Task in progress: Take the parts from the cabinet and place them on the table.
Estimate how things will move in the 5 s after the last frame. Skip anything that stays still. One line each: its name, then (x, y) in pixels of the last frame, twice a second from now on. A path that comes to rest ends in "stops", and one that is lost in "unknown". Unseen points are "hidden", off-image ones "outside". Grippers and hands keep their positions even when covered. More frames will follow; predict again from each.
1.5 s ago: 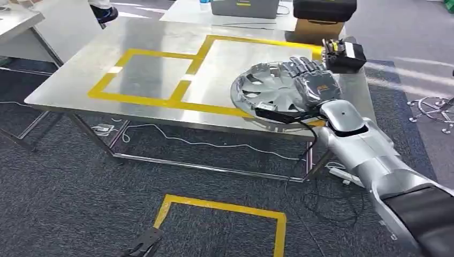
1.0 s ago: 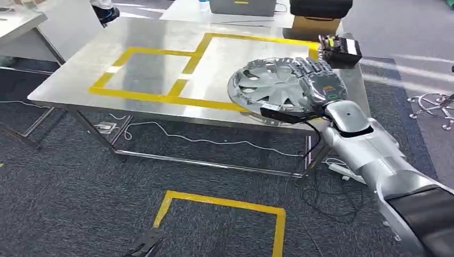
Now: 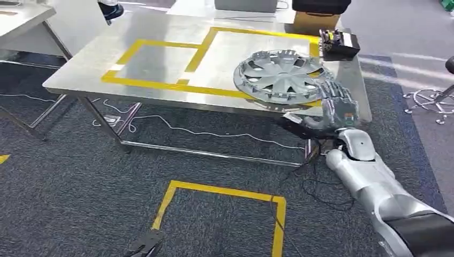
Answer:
silver wheel cover: (284, 77) (283, 76) (282, 75) (282, 74) (286, 74) (300, 75) (327, 79) (375, 89) (416, 101) (443, 119) hidden

